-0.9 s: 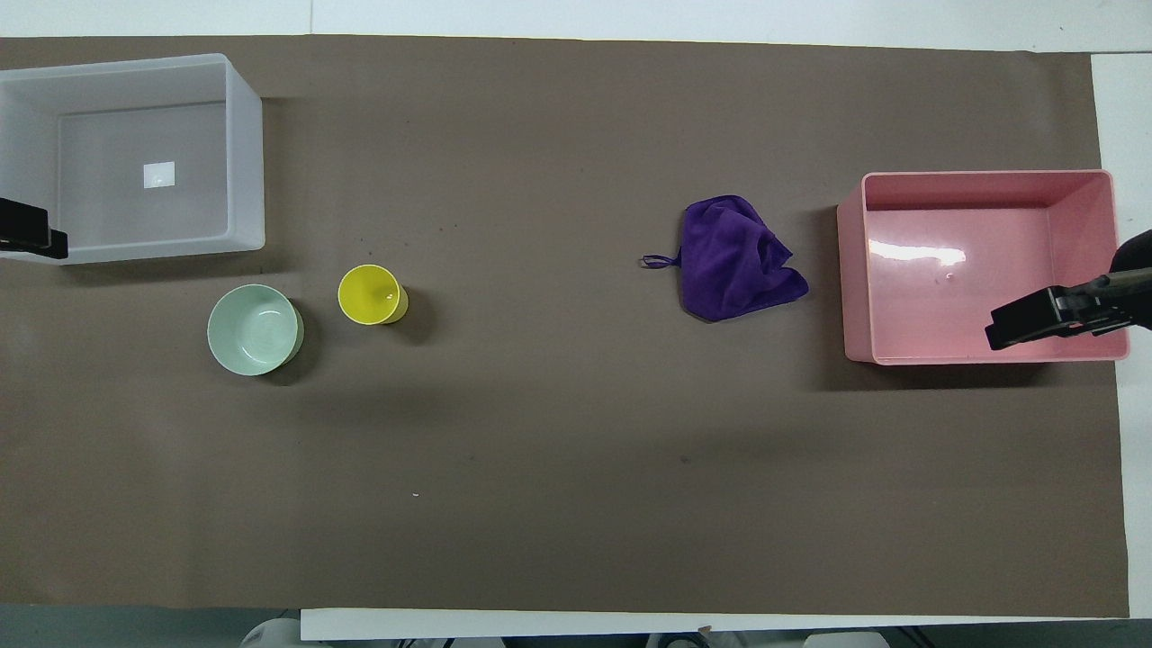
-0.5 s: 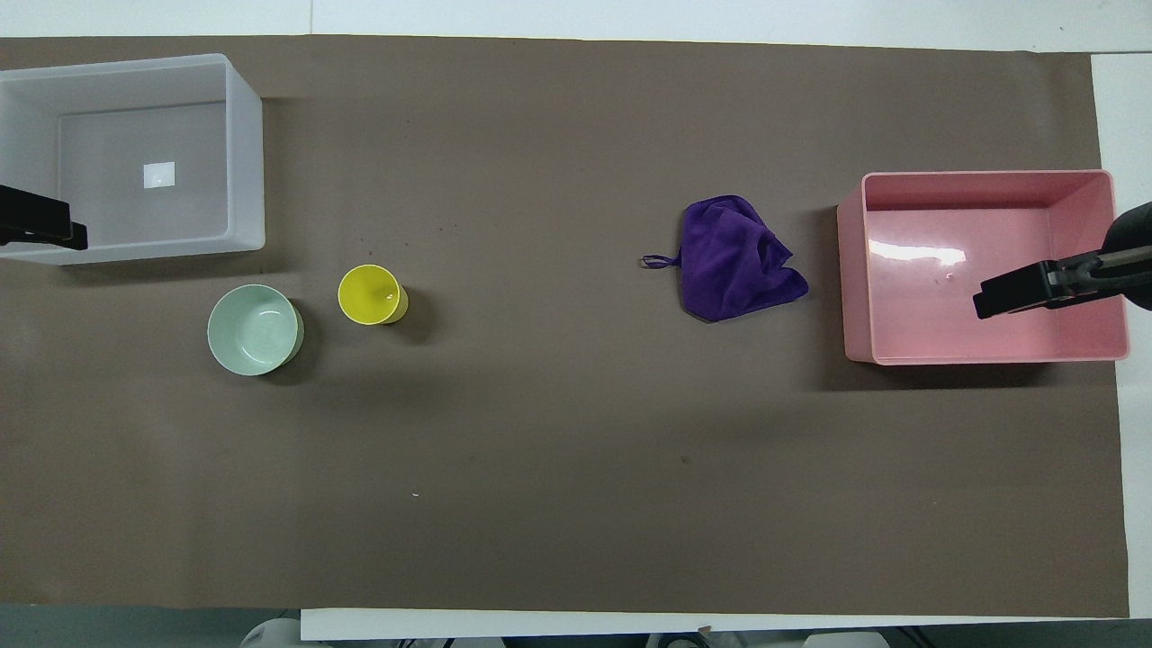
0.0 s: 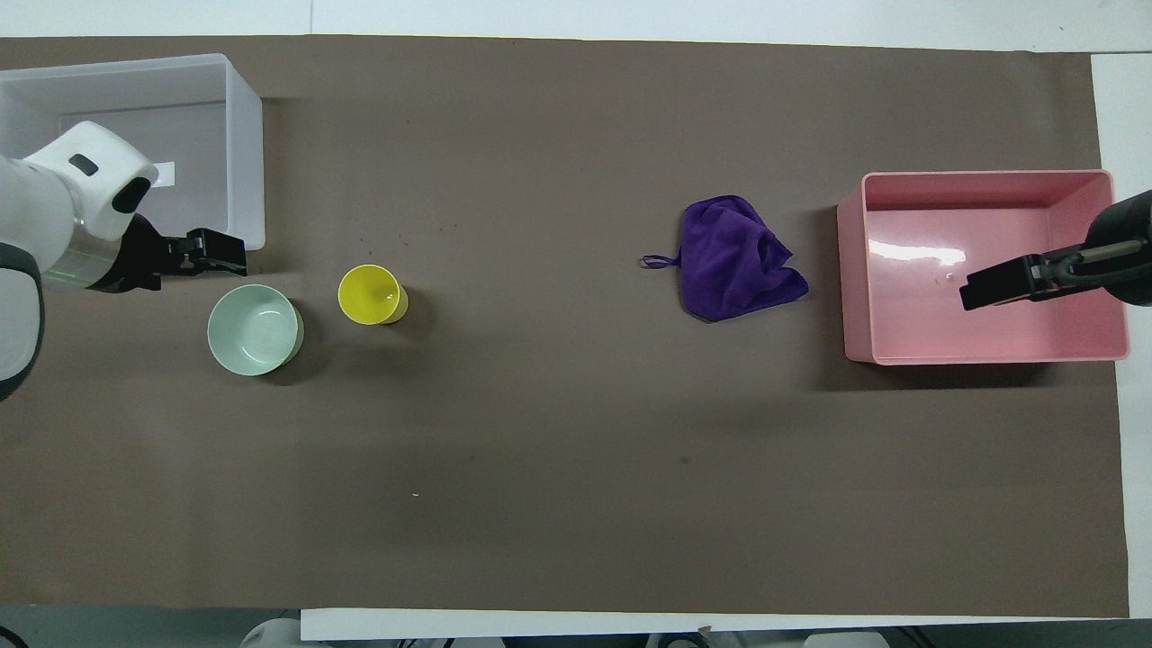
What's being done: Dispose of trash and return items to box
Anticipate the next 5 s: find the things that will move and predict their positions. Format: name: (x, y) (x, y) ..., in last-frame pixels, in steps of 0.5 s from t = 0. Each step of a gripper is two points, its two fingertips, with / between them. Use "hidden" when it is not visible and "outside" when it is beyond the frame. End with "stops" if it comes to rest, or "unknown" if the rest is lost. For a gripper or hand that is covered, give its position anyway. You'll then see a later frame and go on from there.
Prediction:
pale green bowl: (254, 329) (254, 329) (254, 329) (233, 304) (138, 214) (139, 143) (160, 144) (167, 155) hidden (167, 155) (167, 155)
purple cloth: (734, 261) (734, 261) (734, 261) (734, 261) (743, 261) (829, 257) (952, 262) (969, 277) (941, 284) (930, 289) (929, 290)
robot's left gripper: (237, 265)/(158, 278) (255, 322)/(187, 339) (245, 344)/(207, 353) (186, 312)/(185, 312) (84, 226)/(82, 227) (68, 120)/(67, 121) (120, 164)/(118, 164) (131, 160)/(91, 176) (274, 179)/(201, 201) (347, 282)/(281, 298) (353, 300)/(303, 313)
robot's right gripper: (1054, 283)/(964, 298) (868, 239)/(796, 255) (803, 247)/(742, 260) (760, 260)/(730, 267) (758, 265)/(756, 266) (826, 264)/(823, 265) (988, 267)/(986, 267) (1007, 286)/(1005, 286) (967, 285)/(961, 285) (1004, 279)/(945, 282) (1000, 273)/(921, 283)

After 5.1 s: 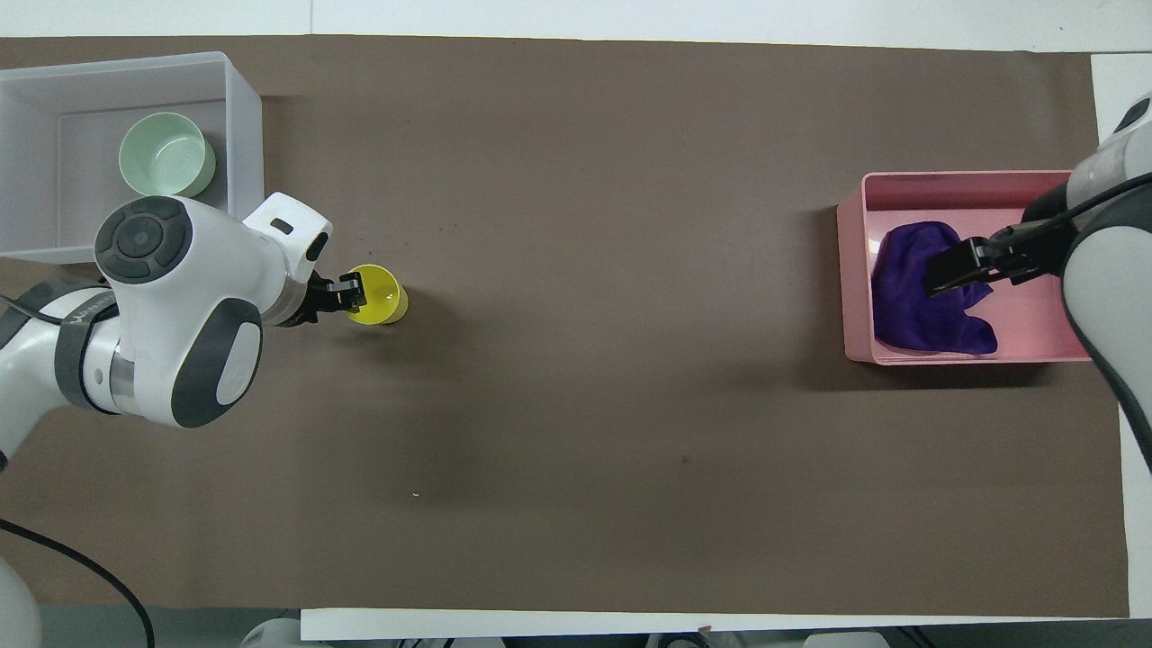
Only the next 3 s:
yellow cup: (374, 295) (373, 298) (283, 219) (109, 121) (108, 124) (164, 155) (158, 153)
robot's left gripper: (353, 301)/(309, 312) (343, 305)/(341, 305) (292, 242)/(290, 243) (10, 118)/(8, 120) (70, 137)/(68, 139) (135, 169)/(128, 175) (109, 139)/(38, 168)
robot's right gripper: (1005, 275)/(925, 285) (1066, 298)/(976, 311) (1074, 308)/(982, 322) (1071, 309)/(980, 322) (1072, 308)/(981, 322) stops

